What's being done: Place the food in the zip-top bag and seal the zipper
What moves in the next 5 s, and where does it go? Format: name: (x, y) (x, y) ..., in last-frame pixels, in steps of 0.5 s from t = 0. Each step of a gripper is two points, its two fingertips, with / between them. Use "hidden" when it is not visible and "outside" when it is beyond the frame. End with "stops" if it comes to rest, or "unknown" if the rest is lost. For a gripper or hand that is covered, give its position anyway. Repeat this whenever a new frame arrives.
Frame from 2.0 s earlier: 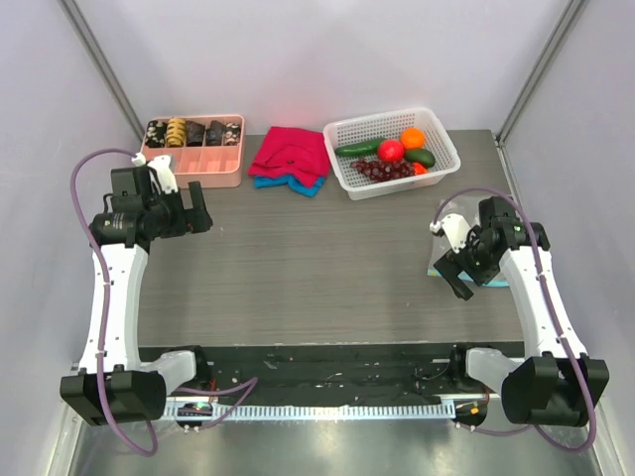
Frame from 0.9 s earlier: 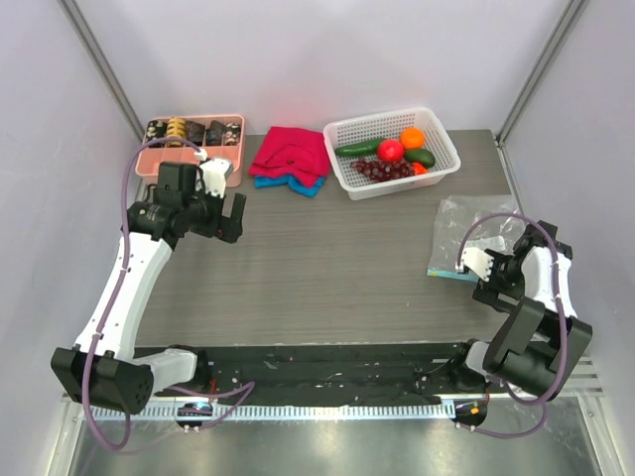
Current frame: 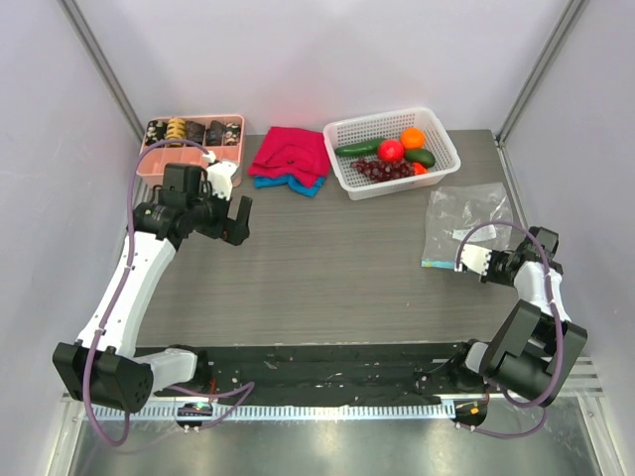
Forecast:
clear zip-top bag: (467, 229) (468, 228) (470, 227) (467, 221) (384, 245) (359, 234) (325, 241) (301, 231) (291, 226) (272, 216) (277, 211)
robot's left gripper: (217, 220)/(249, 233) (223, 218)/(254, 232) (225, 218)/(256, 233) (239, 219)/(267, 237) (257, 204)/(282, 216) (246, 205)/(273, 212) (273, 214)/(297, 220) (273, 210)/(295, 218) (282, 215)/(288, 217) (254, 197)/(254, 197) (264, 191)/(264, 191)
robot's right gripper: (498, 269)/(498, 269) (497, 272)/(502, 251) (492, 270)/(495, 258) (498, 232)/(498, 232) (433, 234)/(433, 234) (369, 228)/(369, 228) (324, 228)/(325, 228) (312, 222)/(312, 222) (310, 227)/(310, 227) (327, 222)/(332, 223) (360, 151)/(382, 145)

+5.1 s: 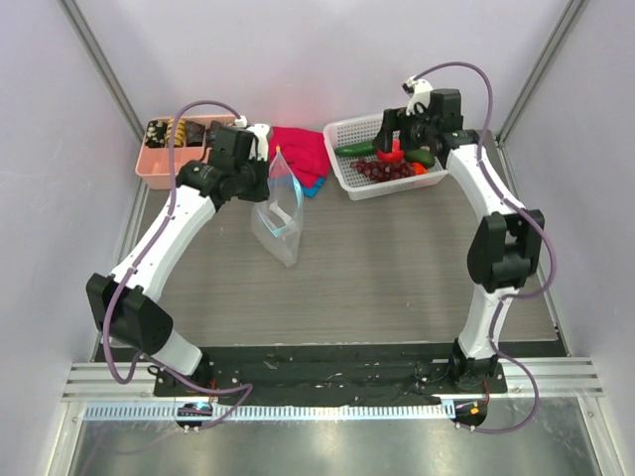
clear zip-top bag: (279, 210) (275, 213) (277, 215) (277, 216) (279, 219) (283, 223) (289, 224) stops
red apple: (390, 151) (390, 151) (391, 149) (386, 120) (340, 146) (292, 214) (286, 238) (276, 240) stops
bunch of red grapes: (383, 170) (383, 170) (383, 170) (383, 170) (383, 170) (383, 170) hidden (383, 170) (386, 169) (390, 161) (389, 121)
robot's left gripper: (267, 192)/(267, 192) (267, 196)/(268, 196) (268, 199)/(269, 199) (270, 200)/(270, 200) (278, 201)/(279, 201) (281, 200)/(282, 200) (285, 203)/(285, 203) (285, 207)/(285, 207) (285, 209)/(285, 209) (283, 209)/(283, 209) (280, 206)/(280, 206)
robot's right gripper: (373, 144)/(398, 138) (379, 159)/(403, 154) (381, 153)/(401, 150) (380, 116)/(401, 112) (317, 163)/(328, 154) (291, 218)/(305, 205) (331, 158)/(353, 146) (374, 173)/(397, 155) (382, 179)/(393, 164) (388, 155)/(389, 154) (388, 106)/(390, 105)

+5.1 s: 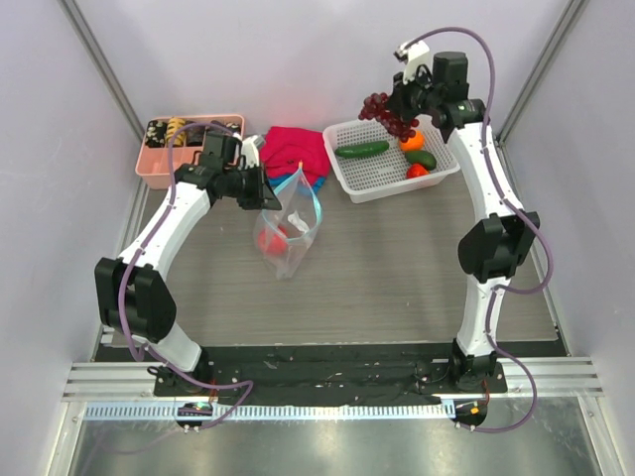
clear zip-top bag: (288, 223) (281, 218) (284, 220) (288, 224) (292, 230) (294, 231) (292, 234) (291, 230) (284, 228) (272, 231) (268, 233)
red apple: (273, 239) (270, 236) (272, 239) (275, 242) (277, 245) (277, 241) (273, 238) (277, 236) (268, 238) (250, 244) (244, 248)
bunch of red grapes: (389, 116) (361, 136) (320, 190) (305, 194) (305, 211) (303, 230) (293, 242) (291, 244) (282, 243) (270, 246) (266, 249)
robot's left gripper: (280, 206)/(280, 206) (277, 200)/(277, 200) (281, 202)/(282, 201) (288, 205)/(288, 205) (289, 206)/(289, 206) (292, 205)/(293, 205) (291, 206)/(291, 206) (276, 211)/(284, 209) (262, 211)/(262, 211) (262, 213)/(263, 213) (268, 211)/(268, 211)
robot's right gripper: (387, 104)/(388, 104) (361, 123)/(362, 122) (318, 175)/(319, 174) (297, 179)/(299, 179) (303, 201)/(305, 201) (282, 198)/(308, 199) (311, 221)/(339, 214) (320, 229)/(320, 229) (299, 216)/(301, 215) (344, 160)/(366, 158) (396, 153)/(425, 146)

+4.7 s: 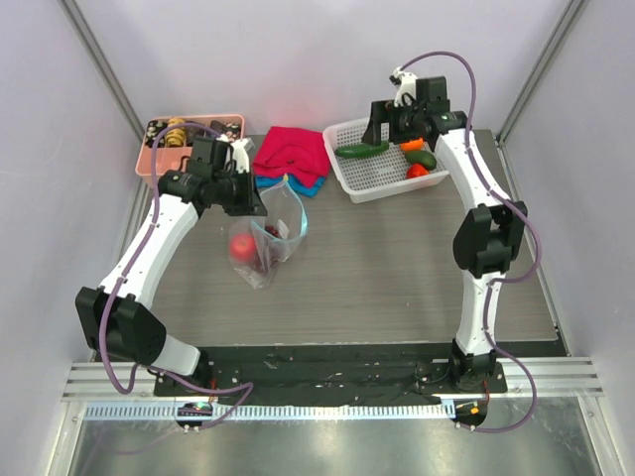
dark green avocado: (421, 159) (421, 159) (419, 157) (413, 137) (396, 107) (308, 206) (287, 219) stops
robot's right gripper: (364, 141)/(390, 136) (409, 162)/(437, 154) (405, 167)/(430, 157) (406, 163)/(423, 156) (391, 121)/(409, 115) (296, 222)/(309, 220) (278, 213)/(299, 212) (329, 159)/(348, 154) (368, 157)/(378, 140) (362, 163)/(367, 145) (361, 157)/(364, 142)

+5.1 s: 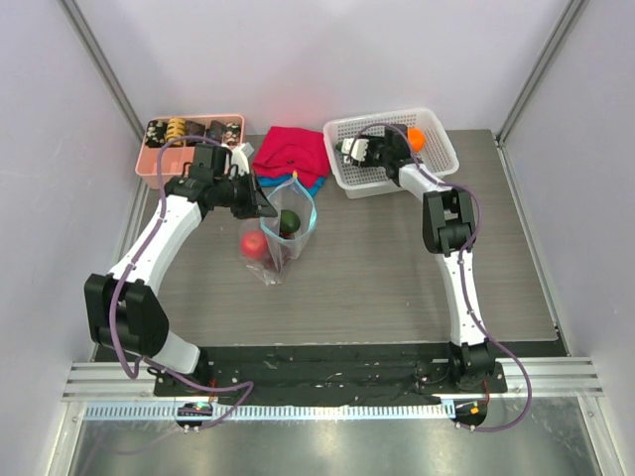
green cucumber: (362, 147) (366, 139) (372, 103) (319, 129) (293, 201) (281, 214) (278, 216) (281, 214) stops
robot's right gripper: (361, 154)/(364, 141) (365, 154)/(369, 141) (371, 110)/(382, 99) (321, 126)/(329, 131) (294, 191)/(304, 199) (279, 211)/(289, 218) (273, 213)/(283, 220) (279, 196)/(300, 210) (393, 138)/(415, 142) (401, 150)/(424, 148) (401, 144)/(427, 140)

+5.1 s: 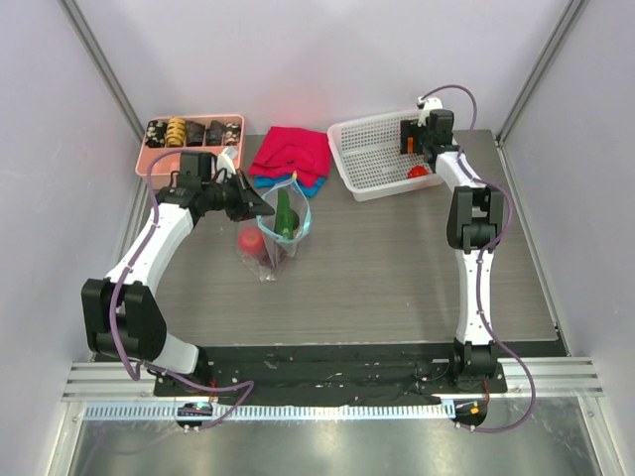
clear zip-top bag: (273, 229) (274, 229) (274, 229) (274, 229) (274, 229) (276, 232) (283, 239) (285, 242) (287, 242) (284, 242) (290, 238)
red apple: (252, 240) (252, 240) (252, 240) (252, 240) (252, 240) (257, 242) (268, 251) (269, 256) stops
bunch of red grapes: (270, 251) (270, 251) (270, 251) (270, 251) (270, 251) (273, 255) (285, 263) stops
dark green avocado: (287, 221) (288, 221) (288, 221) (288, 221) (287, 221) (291, 224) (295, 227) stops
green cucumber: (284, 214) (285, 214) (285, 214) (285, 214) (284, 213) (289, 214) (295, 216) stops
orange: (414, 142) (411, 139) (405, 128) (382, 125) (308, 182) (292, 194) (305, 198) (309, 202) stops
robot's left gripper: (273, 211)/(273, 211) (273, 212)/(274, 212) (273, 212)/(274, 212) (273, 213)/(273, 213) (274, 210)/(274, 210) (284, 211)/(284, 211) (288, 209)/(288, 209) (289, 211)/(290, 211) (290, 211)/(290, 211) (290, 211)/(290, 211) (285, 215)/(285, 215)
robot's right gripper: (401, 144)/(427, 141) (409, 145)/(416, 144) (404, 135)/(414, 133) (390, 133)/(399, 133) (317, 185)/(322, 181) (296, 213)/(296, 213) (298, 227)/(301, 224) (334, 202)/(344, 197) (326, 222)/(336, 225) (309, 221)/(315, 223) (318, 226)/(318, 226)

